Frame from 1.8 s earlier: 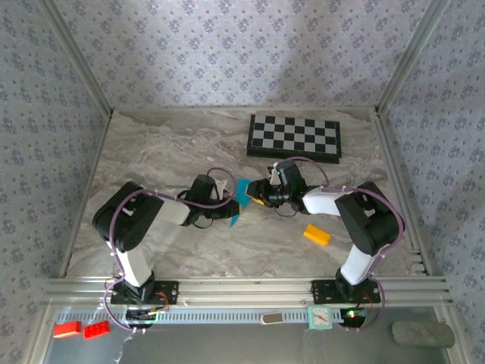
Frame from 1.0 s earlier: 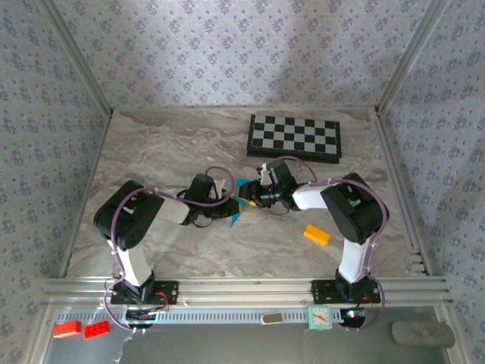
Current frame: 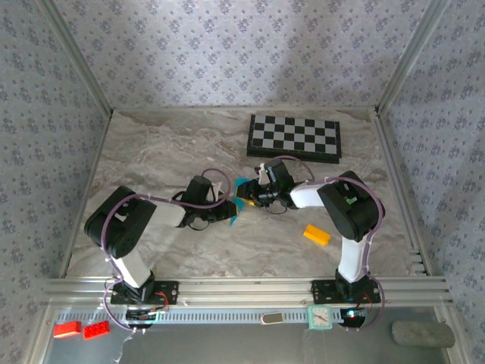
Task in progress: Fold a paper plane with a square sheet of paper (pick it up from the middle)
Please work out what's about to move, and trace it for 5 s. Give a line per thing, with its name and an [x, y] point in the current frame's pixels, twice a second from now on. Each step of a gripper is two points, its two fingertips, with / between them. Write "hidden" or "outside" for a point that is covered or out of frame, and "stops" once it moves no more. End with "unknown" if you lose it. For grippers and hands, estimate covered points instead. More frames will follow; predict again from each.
robot's left gripper: [236, 213]/[238, 212] [234, 215]/[235, 215] [234, 215]/[234, 215] [234, 215]/[234, 215] [230, 218]/[232, 216] [223, 217]/[231, 214] [224, 219]/[233, 217] [224, 219]/[229, 218] stops
robot's right gripper: [236, 194]/[242, 198] [235, 194]/[241, 198] [232, 197]/[238, 200] [229, 196]/[236, 200] stops

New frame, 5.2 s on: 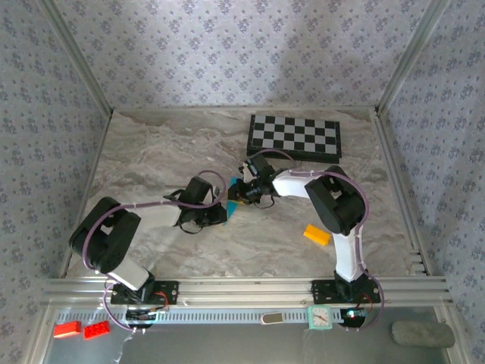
robot's left gripper: [224, 219]/[226, 218] [226, 212]/[227, 211] [234, 210]/[234, 210] [232, 214]/[232, 214] [227, 219]/[227, 219] [221, 224]/[221, 224] [227, 214]/[227, 214] stops

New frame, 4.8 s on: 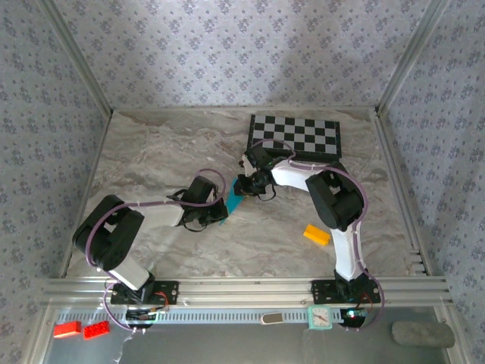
robot's left gripper: [226, 215]/[226, 215] [229, 207]/[230, 207] [230, 206]/[230, 206] [230, 207]/[230, 207] [230, 207]/[230, 207] [230, 207]/[230, 207] [238, 202]/[238, 202] [237, 208]/[238, 208] [224, 231]/[224, 231] [204, 205]/[216, 202] [172, 197]/[196, 191]
robot's right gripper: [237, 193]/[240, 194] [237, 194]/[239, 194] [237, 193]/[239, 193] [252, 181]/[254, 182] [253, 178]/[255, 178] [241, 191]/[243, 191] [242, 191]/[244, 191] [243, 191]/[244, 191] [242, 190]/[243, 190] [243, 191]/[249, 191] [236, 192]/[252, 194]

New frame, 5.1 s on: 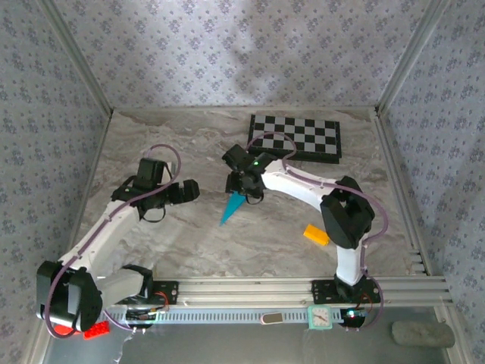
blue folded paper: [238, 196] [237, 197] [237, 197] [234, 197] [224, 193] [213, 188] [214, 191] [217, 195] stops
robot's left gripper: [171, 196]/[195, 190] [165, 196]/[189, 189] [165, 197]/[189, 190] [165, 197]/[189, 189] [163, 197]/[187, 189] [169, 198]/[188, 187] [183, 207]/[195, 195] [201, 201]/[207, 195] [207, 200]/[209, 197] [207, 196]/[207, 196] [199, 200]/[201, 199]
robot's right gripper: [233, 189]/[250, 192] [231, 191]/[248, 195] [240, 193]/[251, 196] [240, 197]/[248, 199] [244, 189]/[244, 189] [221, 182]/[221, 182] [224, 191]/[225, 191] [226, 192]/[227, 193] [225, 190]/[226, 191] [228, 193]/[228, 193] [229, 196]/[230, 196]

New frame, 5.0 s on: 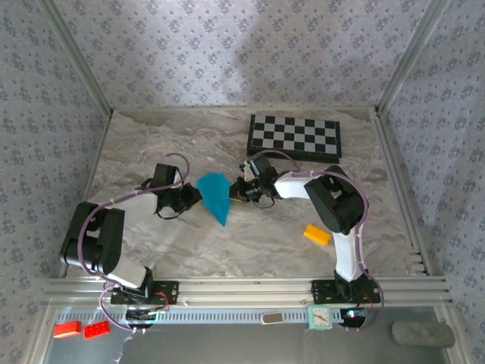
blue folded paper: [214, 195] [215, 195] [215, 195] [215, 196] [215, 196] [216, 196] [217, 196] [217, 197] [218, 195] [221, 182] [223, 169]
robot's left gripper: [199, 200]/[201, 199] [196, 201]/[202, 196] [208, 208]/[214, 204] [207, 207]/[214, 202] [206, 203]/[214, 198] [212, 207]/[220, 203] [218, 209]/[226, 205] [216, 209]/[223, 207] [217, 210]/[221, 208] [219, 199]/[219, 199] [224, 171]/[224, 171]
robot's right gripper: [229, 196]/[230, 196] [229, 197]/[229, 197] [228, 197]/[229, 197] [228, 197]/[229, 197] [228, 197]/[229, 197] [228, 197]/[229, 198] [227, 197]/[228, 198] [227, 196]/[227, 197] [227, 196]/[227, 197] [238, 184]/[249, 188] [272, 178]/[292, 183]

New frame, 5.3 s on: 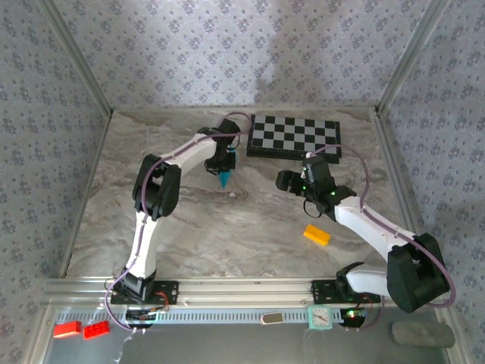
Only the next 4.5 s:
robot's left gripper: [223, 170]/[223, 170] [217, 171]/[222, 171] [215, 172]/[223, 172] [215, 172]/[223, 171] [214, 169]/[225, 167] [196, 144]/[216, 140] [124, 172]/[151, 160] [120, 189]/[146, 180] [133, 182]/[158, 177] [138, 173]/[163, 170]
robot's right gripper: [281, 178]/[301, 183] [286, 178]/[306, 184] [285, 179]/[304, 184] [285, 179]/[304, 185] [286, 179]/[306, 184] [296, 157]/[323, 163] [328, 156]/[358, 161] [333, 178]/[361, 183] [323, 177]/[349, 177] [323, 170]/[349, 171]

